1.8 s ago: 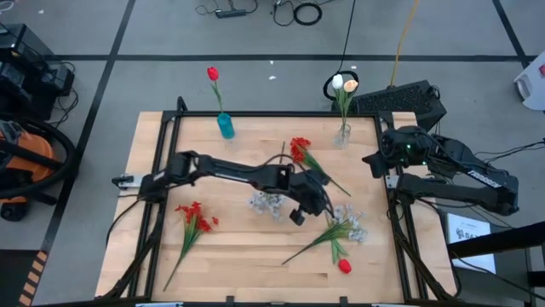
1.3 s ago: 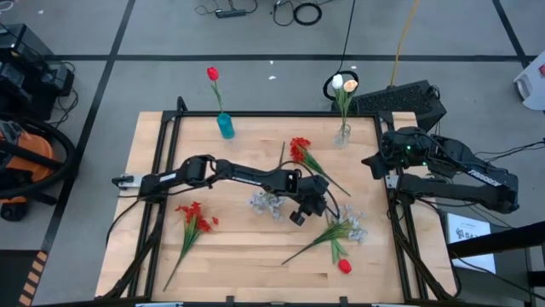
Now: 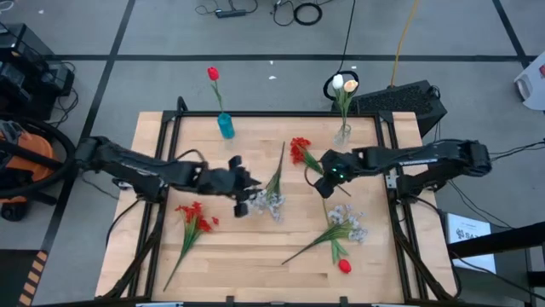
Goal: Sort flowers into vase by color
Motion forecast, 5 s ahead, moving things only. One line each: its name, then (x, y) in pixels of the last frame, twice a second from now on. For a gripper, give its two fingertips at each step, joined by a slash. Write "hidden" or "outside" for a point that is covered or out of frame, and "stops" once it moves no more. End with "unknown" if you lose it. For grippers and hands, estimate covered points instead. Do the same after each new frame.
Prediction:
red flower bunch: (313, 162) (313, 162) (314, 162) (312, 149) (310, 136) (296, 154) (304, 151) (300, 153) (297, 154) (295, 153) (270, 116)
robot's left gripper: (262, 183)/(262, 189) (252, 192)/(254, 199) (253, 191)/(255, 197) (257, 183)/(259, 189) (285, 177)/(287, 183) (302, 182)/(303, 188) (301, 181)/(302, 187) (301, 175)/(303, 182) (303, 174)/(304, 180) (303, 175)/(304, 177) (277, 148)/(277, 148)
robot's right gripper: (323, 180)/(323, 180) (314, 168)/(318, 163) (323, 181)/(326, 174) (318, 167)/(318, 166) (309, 157)/(309, 157) (297, 171)/(297, 171) (303, 170)/(303, 170) (302, 169)/(301, 169) (295, 173)/(295, 172) (295, 172)/(295, 170) (307, 161)/(310, 152)

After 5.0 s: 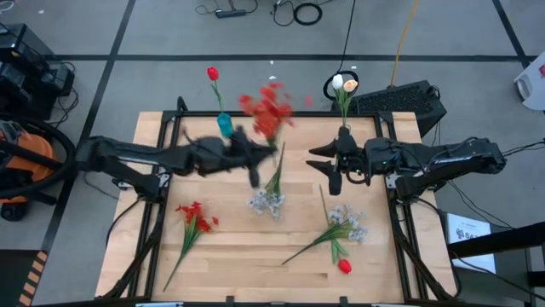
red flower bunch: (270, 116) (212, 89) (211, 86) (211, 83) (212, 83) (215, 85) (217, 87) (218, 89) (219, 90) (219, 90) (226, 92)
robot's left gripper: (277, 148)/(277, 148) (229, 113)/(229, 114) (216, 101)/(216, 101) (222, 101)/(222, 102) (224, 104)/(225, 105) (225, 106)/(227, 107) (227, 111)/(228, 112) (227, 114)/(228, 115) stops
robot's right gripper: (307, 161)/(310, 152) (305, 158)/(309, 150) (303, 150)/(308, 144) (304, 143)/(309, 138) stops

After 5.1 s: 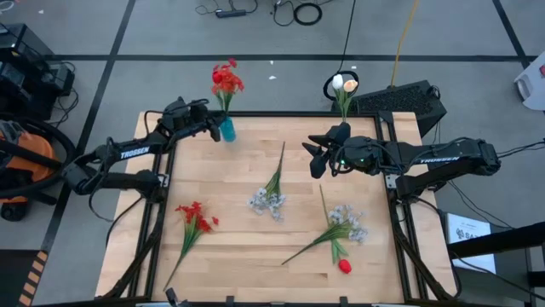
pale blue flower bunch: (270, 189) (270, 189) (270, 189) (270, 189) (270, 189) (270, 189) (271, 188) (267, 184) (278, 165) (329, 124) (367, 99)
robot's left gripper: (225, 112)/(228, 116) (218, 114)/(221, 118) (224, 135)/(227, 140) (233, 161)/(234, 166) (242, 176)/(243, 182) stops
robot's right gripper: (304, 143)/(309, 137) (304, 143)/(309, 137) (307, 153)/(312, 147) (307, 165)/(309, 158) (290, 172)/(289, 167) (285, 165)/(283, 161) (282, 175)/(279, 172) (284, 178)/(284, 177) (286, 175)/(286, 174) (323, 143)/(323, 143) (358, 116)/(358, 116)

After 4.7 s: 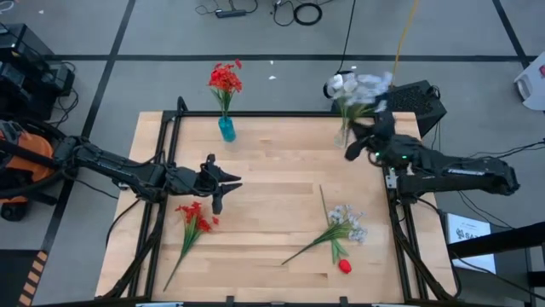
pale blue flower bunch: (363, 100) (371, 98) (377, 96) (374, 92) (370, 92) (362, 96) (353, 102) (353, 102) (353, 101) stops
robot's left gripper: (241, 179)/(242, 184) (242, 179)/(243, 184) (242, 179)/(243, 184) (242, 179)/(243, 184) (242, 179)/(243, 184) (242, 179)/(243, 184) (243, 179)/(243, 184) (241, 173)/(243, 178) (236, 178)/(239, 182) (222, 203)/(226, 206) (204, 229)/(209, 230)
robot's right gripper: (349, 122)/(349, 122) (364, 113)/(364, 113) (359, 109)/(359, 109) (355, 106)/(355, 106) (356, 103)/(356, 103) (345, 114)/(345, 114) (342, 124)/(344, 123) (349, 125)/(355, 122) (349, 148)/(351, 146) (334, 182)/(334, 182) (324, 198)/(324, 198)

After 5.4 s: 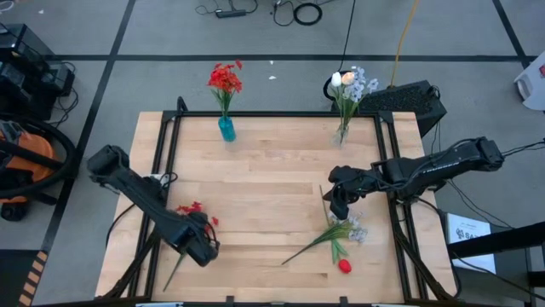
red flower bunch: (226, 91) (225, 93) (224, 101) stops
red flower bunch: (191, 235) (191, 235) (195, 233) (219, 212) (264, 123) (203, 55) (168, 40) (178, 54) (192, 69) (199, 75) (203, 80)
robot's left gripper: (191, 241)/(199, 245) (176, 252)/(186, 257) (184, 255)/(189, 259) (207, 239)/(208, 239) (288, 151)/(288, 152) (222, 81)/(222, 81) (181, 55)/(182, 55) (199, 77)/(200, 77) (213, 92)/(213, 92) (216, 94)/(216, 95) (215, 99)/(216, 100)
robot's right gripper: (324, 199)/(324, 198) (323, 198)/(324, 198) (323, 198)/(324, 198) (323, 195)/(323, 195) (322, 191)/(322, 191) (322, 183)/(322, 183) (322, 178)/(322, 178) stops

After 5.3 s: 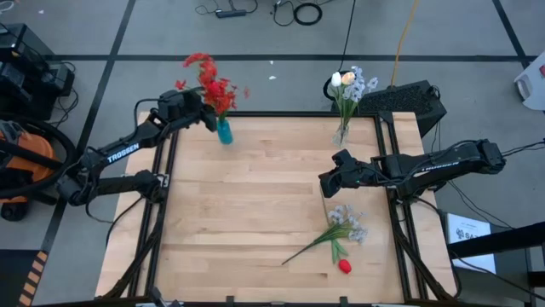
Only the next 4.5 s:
red flower bunch: (205, 84) (206, 92) (204, 93) (203, 96) stops
robot's left gripper: (217, 105)/(217, 105) (217, 114)/(218, 115) (217, 114)/(219, 116) (217, 115)/(221, 117) (211, 123)/(215, 125) (211, 135)/(215, 137) (220, 151)/(223, 153) (242, 171)/(243, 174) (265, 190)/(267, 195) (299, 213)/(301, 218)
robot's right gripper: (320, 176)/(320, 176) (320, 176)/(320, 176) (320, 176)/(320, 176) (320, 175)/(320, 175) (320, 175)/(320, 175) (320, 175)/(320, 175) (320, 177)/(320, 177) (322, 184)/(322, 184) (330, 190)/(331, 190) (345, 191)/(345, 191)

